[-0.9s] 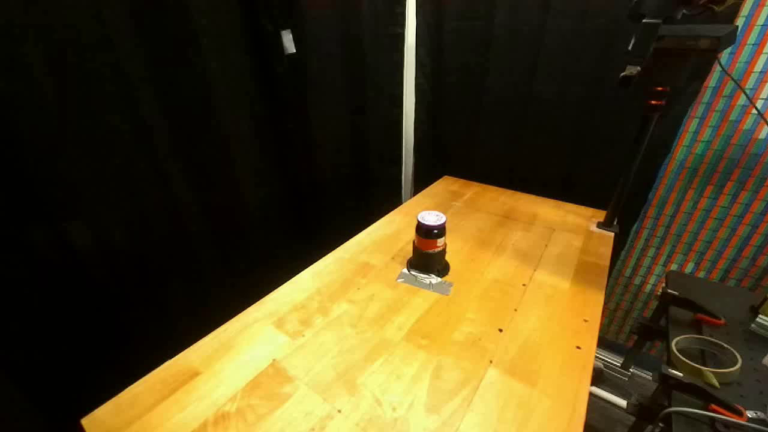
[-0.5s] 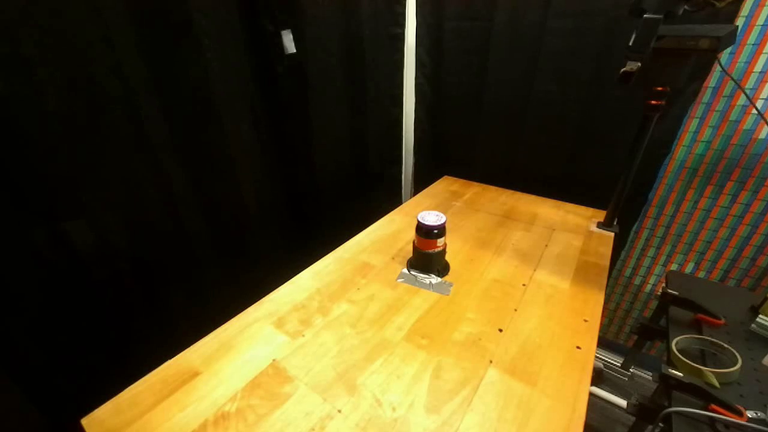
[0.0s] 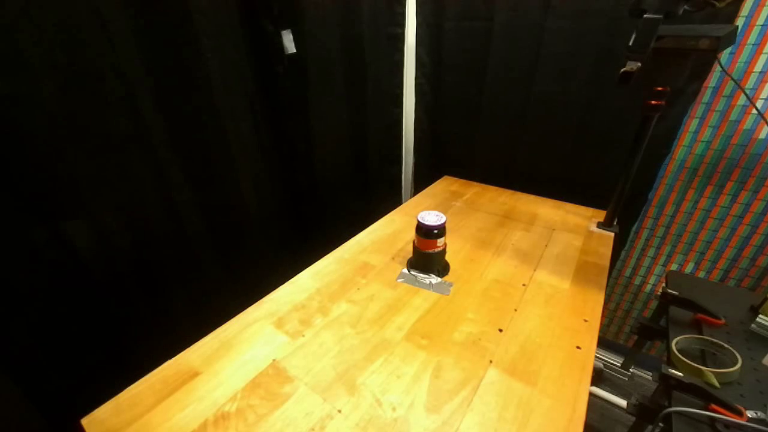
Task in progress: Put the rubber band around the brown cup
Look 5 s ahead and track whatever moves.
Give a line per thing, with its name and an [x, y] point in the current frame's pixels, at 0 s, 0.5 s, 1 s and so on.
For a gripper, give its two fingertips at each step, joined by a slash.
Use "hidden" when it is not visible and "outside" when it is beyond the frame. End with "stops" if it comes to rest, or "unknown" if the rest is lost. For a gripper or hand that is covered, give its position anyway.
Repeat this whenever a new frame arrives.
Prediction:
rubber band: [631, 67] [589, 88] [506, 133] [452, 163] [434, 185] [420, 205] [422, 215] [424, 220] [428, 222] [431, 223] [438, 219]
gripper: [622, 86]/[623, 86] [582, 98]/[585, 106] [510, 137]/[505, 150] [459, 165]/[445, 179] [435, 192]/[419, 205] [427, 208]/[410, 221] [429, 215]/[413, 230] [435, 222]/[419, 237] [441, 223]/[426, 239] [443, 222]/[428, 238] [454, 217]/[440, 232]

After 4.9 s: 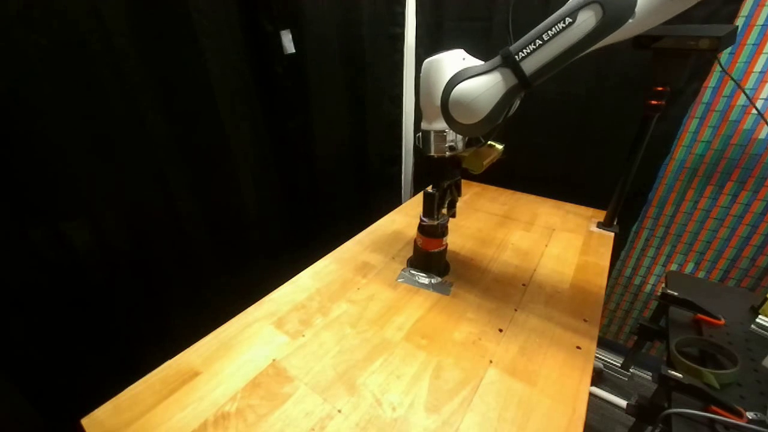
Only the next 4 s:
rubber band: [437, 218] [447, 226] [449, 232] [447, 232] [448, 226] [445, 229] [443, 228] [443, 229] [431, 232]
gripper: [451, 217]/[436, 232] [473, 227]/[461, 244] [477, 236]/[466, 255] [473, 240]/[464, 256] [474, 231]/[472, 235] [469, 236]/[469, 237] [463, 235]/[463, 235] [471, 232]/[471, 233] [469, 223]/[469, 223]

